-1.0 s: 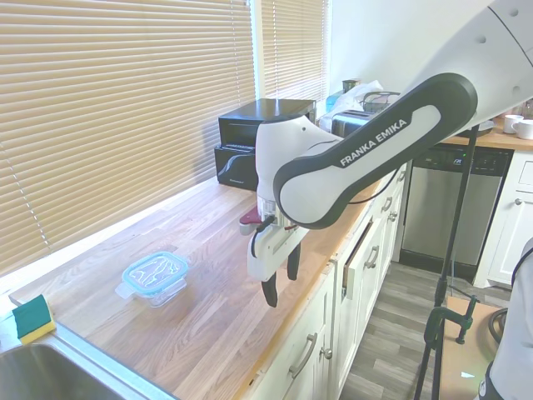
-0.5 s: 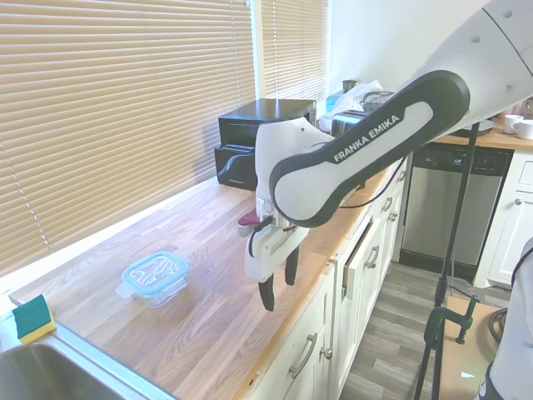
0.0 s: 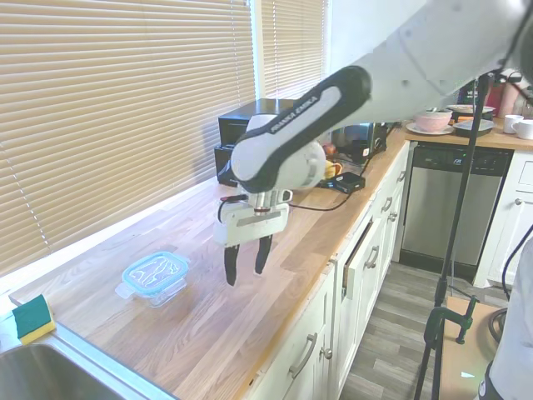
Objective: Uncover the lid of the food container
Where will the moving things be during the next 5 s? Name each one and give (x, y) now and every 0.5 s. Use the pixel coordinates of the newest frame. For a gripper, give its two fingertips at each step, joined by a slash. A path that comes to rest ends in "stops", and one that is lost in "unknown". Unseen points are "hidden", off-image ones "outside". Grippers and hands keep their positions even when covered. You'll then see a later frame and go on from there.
clear container lid with blue rim: (155, 272) (155, 272) (155, 272) (155, 272) (155, 272) (155, 272) (154, 272) (154, 272) (152, 270) (146, 266) (136, 266)
gripper: (257, 272)/(232, 281) (222, 261)/(197, 263) (200, 254)/(175, 249) (193, 263)/(169, 253) (185, 268)/(161, 258) (184, 267)/(161, 256) (181, 267)/(163, 255) (177, 264)/(168, 258) (174, 253)/(172, 252) (163, 234)/(163, 234) (138, 231)/(138, 231)

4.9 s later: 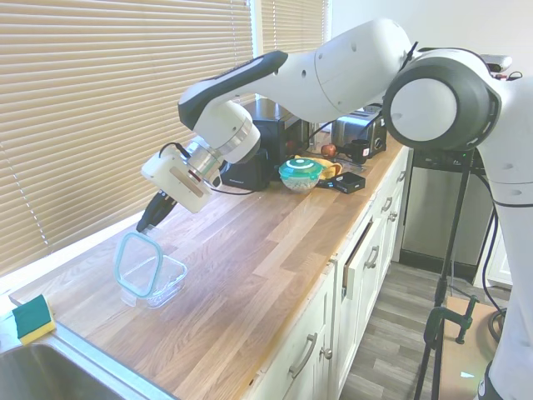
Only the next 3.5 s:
clear container lid with blue rim: (138, 264) (131, 270) (147, 272) (176, 280) (188, 312) (199, 330) (202, 337) (202, 337)
gripper: (146, 231)/(146, 231) (127, 236)/(127, 236) (142, 239)/(142, 239) (169, 247)/(169, 247) (181, 291)/(181, 291) (189, 342)/(189, 342) (190, 358)/(190, 358) (189, 357)/(189, 357)

